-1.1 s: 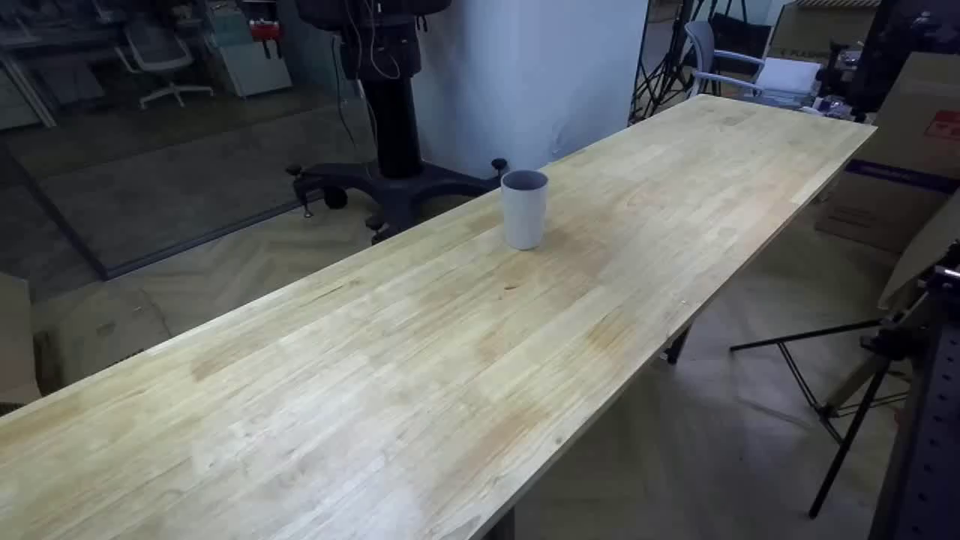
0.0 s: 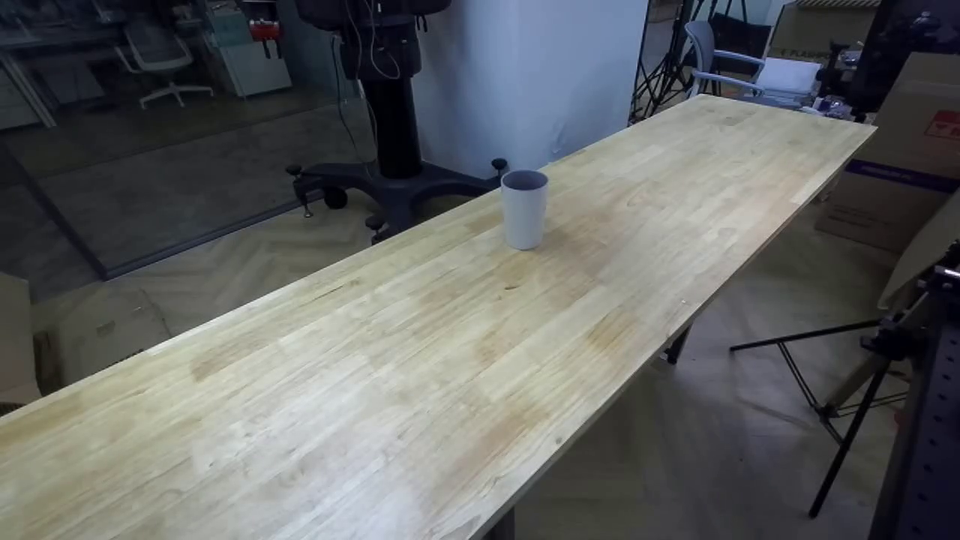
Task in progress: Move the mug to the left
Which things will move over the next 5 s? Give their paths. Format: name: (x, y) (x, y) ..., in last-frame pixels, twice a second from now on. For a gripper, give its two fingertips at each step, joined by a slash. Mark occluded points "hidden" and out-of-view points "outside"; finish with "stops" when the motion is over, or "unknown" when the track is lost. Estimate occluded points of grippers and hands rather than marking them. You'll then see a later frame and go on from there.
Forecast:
gripper: outside outside outside outside/(575, 11) (582, 65)/(550, 78) (569, 74)/(538, 90) (549, 125)/(520, 145) (538, 164)/(511, 183) (541, 180)/(515, 199) (540, 189)/(519, 204) (535, 197)/(528, 202)

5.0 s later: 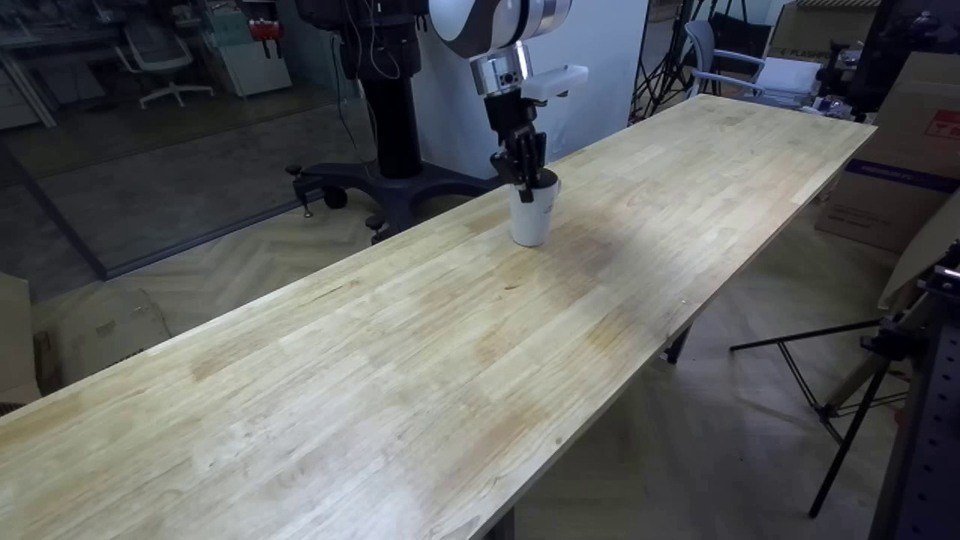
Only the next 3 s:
white mug: (533, 207) (547, 216) (543, 226) (529, 236) (515, 246) stops
gripper: (535, 197)/(528, 202) (540, 199)/(538, 200) (542, 205)/(540, 207) (517, 224)/(513, 226) (494, 236)/(490, 238) (496, 234)/(482, 241) (500, 218)/(463, 237)

